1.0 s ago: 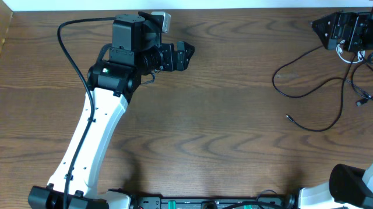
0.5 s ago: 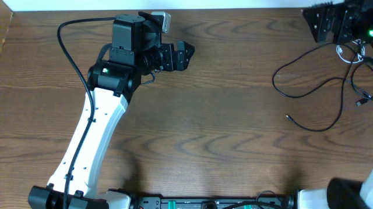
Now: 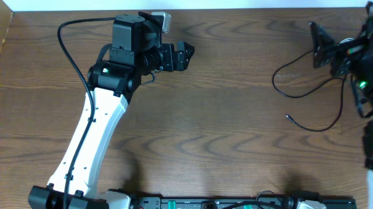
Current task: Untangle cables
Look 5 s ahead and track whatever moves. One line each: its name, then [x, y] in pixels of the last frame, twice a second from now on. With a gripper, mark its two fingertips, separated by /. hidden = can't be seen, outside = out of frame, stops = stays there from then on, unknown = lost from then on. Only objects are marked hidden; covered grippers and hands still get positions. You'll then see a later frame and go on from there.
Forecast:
robot's left gripper: [167, 46]/[193, 49] [167, 46]/[193, 49] [167, 46]/[193, 49] [167, 46]/[193, 49] [167, 46]/[193, 49] [167, 46]/[193, 49] [139, 61]/[168, 61] [105, 65]/[137, 70] [111, 87]/[142, 95] [109, 102]/[141, 109] [113, 111]/[143, 117]
robot's right gripper: [312, 26]/[363, 9] [293, 84]/[335, 75] [279, 111]/[315, 104] [275, 119]/[309, 113] stops

